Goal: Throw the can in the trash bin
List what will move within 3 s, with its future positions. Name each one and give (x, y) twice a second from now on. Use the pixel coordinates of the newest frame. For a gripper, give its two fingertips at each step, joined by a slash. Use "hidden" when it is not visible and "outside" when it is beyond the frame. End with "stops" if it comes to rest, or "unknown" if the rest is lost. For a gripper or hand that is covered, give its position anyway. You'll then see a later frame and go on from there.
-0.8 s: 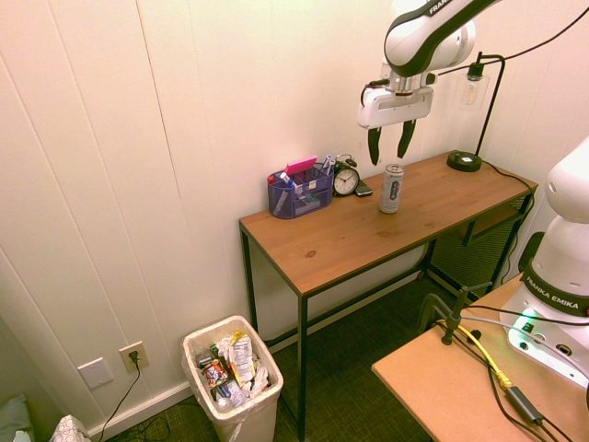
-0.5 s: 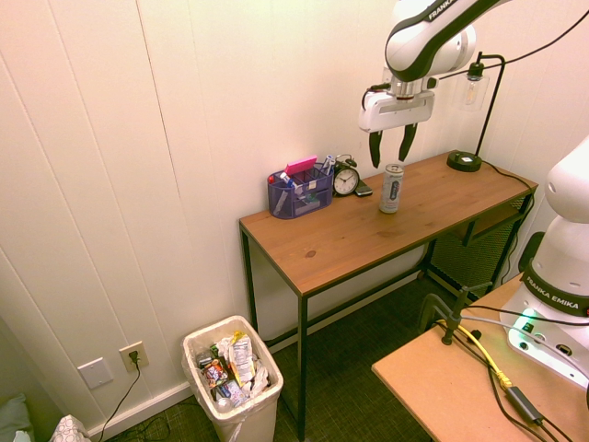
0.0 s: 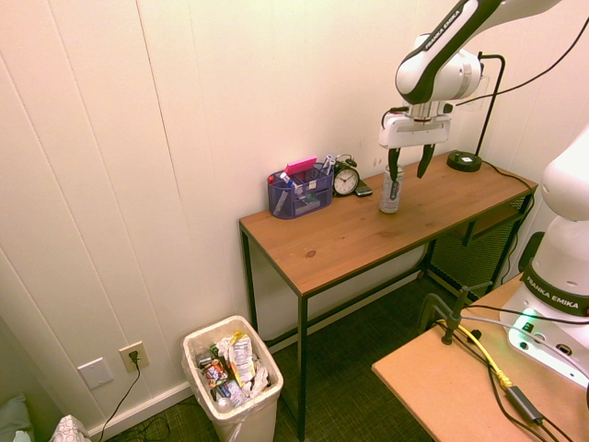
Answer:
silver drink can: (391, 189) (392, 188) (394, 188) (381, 177) (352, 176) (284, 209) (244, 229)
robot gripper: (394, 181)/(420, 178) (390, 181)/(413, 177) (387, 180)/(406, 177) (374, 168)/(392, 164) (345, 168)/(363, 162) (274, 203)/(293, 195) (231, 225)/(251, 215)

